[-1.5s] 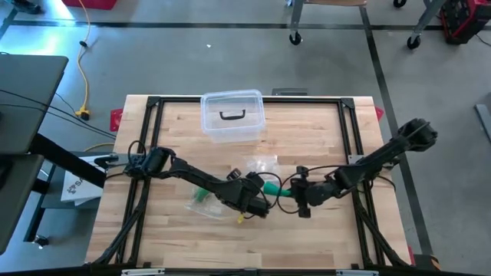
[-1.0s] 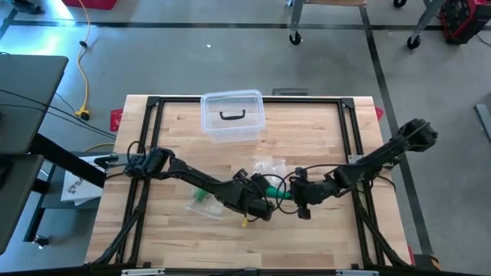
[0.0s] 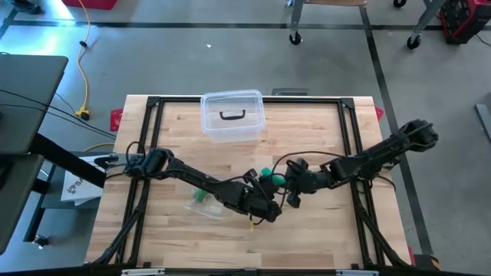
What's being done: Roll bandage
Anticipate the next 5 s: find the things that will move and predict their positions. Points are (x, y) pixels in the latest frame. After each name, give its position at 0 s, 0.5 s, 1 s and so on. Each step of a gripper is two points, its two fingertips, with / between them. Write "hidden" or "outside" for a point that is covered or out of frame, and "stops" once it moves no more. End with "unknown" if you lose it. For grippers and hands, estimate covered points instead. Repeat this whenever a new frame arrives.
teal bandage roll: (273, 177) (271, 185) (270, 192) (256, 188) (256, 188) (263, 183) (262, 183) (263, 188) (269, 190) (278, 195) (278, 203)
clear plastic bag: (261, 185) (259, 187) (258, 190) (250, 187) (251, 188) (260, 176) (264, 178) (261, 187) (266, 189) (273, 194) (275, 199)
robot's left gripper: (273, 187)/(273, 187) (268, 190)/(268, 190) (267, 196)/(267, 196) (266, 199)/(266, 199) (260, 200)/(260, 200) (259, 193)/(259, 193) (257, 184)/(257, 184) (257, 191)/(257, 191) (258, 180)/(259, 184) (241, 168)/(243, 176) (245, 197)/(248, 205)
robot's right gripper: (280, 185)/(280, 183) (282, 197)/(282, 193) (284, 202)/(283, 199) (266, 193)/(266, 189) (268, 196)/(270, 186) (289, 204)/(286, 193) (286, 202)/(285, 190) (271, 198)/(269, 187) (273, 200)/(273, 200) (281, 195)/(281, 195) (284, 204)/(284, 204)

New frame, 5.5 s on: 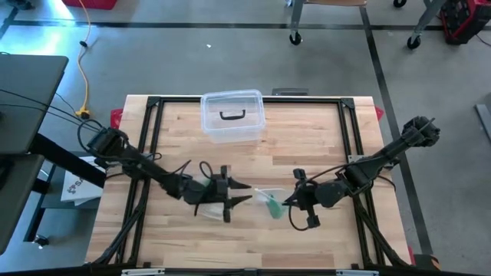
teal bandage roll: (275, 207) (273, 201) (272, 195) (258, 189) (265, 199) (263, 196) (264, 198) (265, 200) (264, 200) (262, 203) (263, 199)
clear plastic bag: (273, 202) (271, 197) (269, 194) (264, 191) (267, 197) stops
robot's left gripper: (250, 188)/(251, 196) (262, 186)/(262, 193) (259, 190)/(259, 190) stops
robot's right gripper: (282, 204)/(282, 204) (280, 199)/(280, 199) (281, 190)/(280, 188) (270, 192)/(270, 189) (259, 190)/(259, 190) (260, 191)/(260, 191) (255, 193)/(255, 193) (258, 194)/(258, 194) (259, 191)/(259, 184) (255, 193)/(255, 193) (257, 192)/(257, 190)

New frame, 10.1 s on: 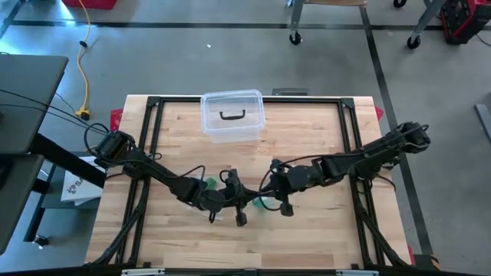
teal bandage roll: (261, 202) (258, 205) (259, 202) (261, 202) (261, 203) (255, 206) (251, 209) (252, 207) stops

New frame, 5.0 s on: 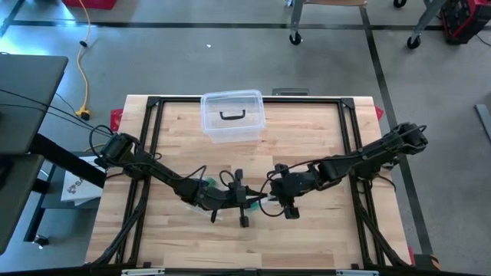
teal bandage roll: (252, 204) (252, 204) (252, 204) (250, 210) (248, 216) (242, 214) (242, 211) (249, 195) (222, 178) (221, 170) (221, 171)
clear plastic bag: (259, 202) (259, 202) (258, 202) (252, 206) (249, 211) (244, 210) (245, 208) (247, 191) (229, 186) (224, 178) (224, 179)
bagged green bandage roll: (208, 195) (208, 195) (208, 195) (208, 195) (208, 195) (208, 195) (208, 195) (208, 195) (203, 191) stops
robot's left gripper: (267, 195)/(267, 195) (267, 195)/(267, 195) (267, 196)/(267, 196) (267, 197)/(267, 197) (265, 196)/(265, 196) (259, 199)/(259, 199) (256, 199)/(256, 199) (263, 176)/(263, 176) (233, 210)/(233, 212) (238, 205)/(237, 216) (203, 110)/(207, 114)
robot's right gripper: (268, 200)/(267, 197) (269, 201)/(268, 192) (267, 197)/(267, 196) (266, 198)/(266, 198) (267, 199)/(267, 198) (268, 198)/(268, 198) (271, 198)/(271, 196) (283, 195)/(282, 185) (283, 193)/(283, 183) (273, 174)/(273, 164) (253, 116)/(256, 110)

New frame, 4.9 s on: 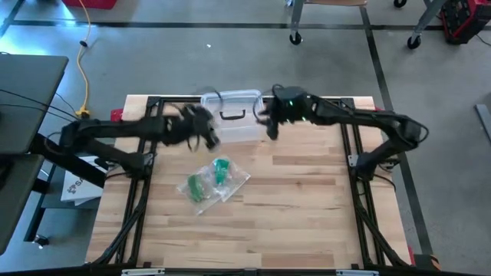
clear plastic box with black handle: (233, 116) (246, 130) (256, 137) (264, 143) (273, 150) (279, 156) (282, 154) (274, 144) (270, 137) stops
robot's left gripper: (215, 121)/(219, 127) (209, 116)/(211, 118) (226, 135)/(228, 138) (236, 158)/(237, 161) (246, 154)/(247, 157) (245, 152)/(247, 154) (247, 157)/(249, 159) (263, 168)/(263, 171) (260, 168)/(261, 170) (258, 155)/(259, 157) (259, 153)/(259, 155)
robot's right gripper: (256, 125)/(258, 118) (265, 132)/(266, 127) (269, 149)/(268, 143) (260, 153)/(261, 147) (263, 158)/(264, 152) (260, 159)/(259, 154) (287, 168)/(287, 160) (282, 151)/(277, 142) (270, 147)/(269, 139) (267, 147)/(266, 140) (267, 147)/(266, 143)

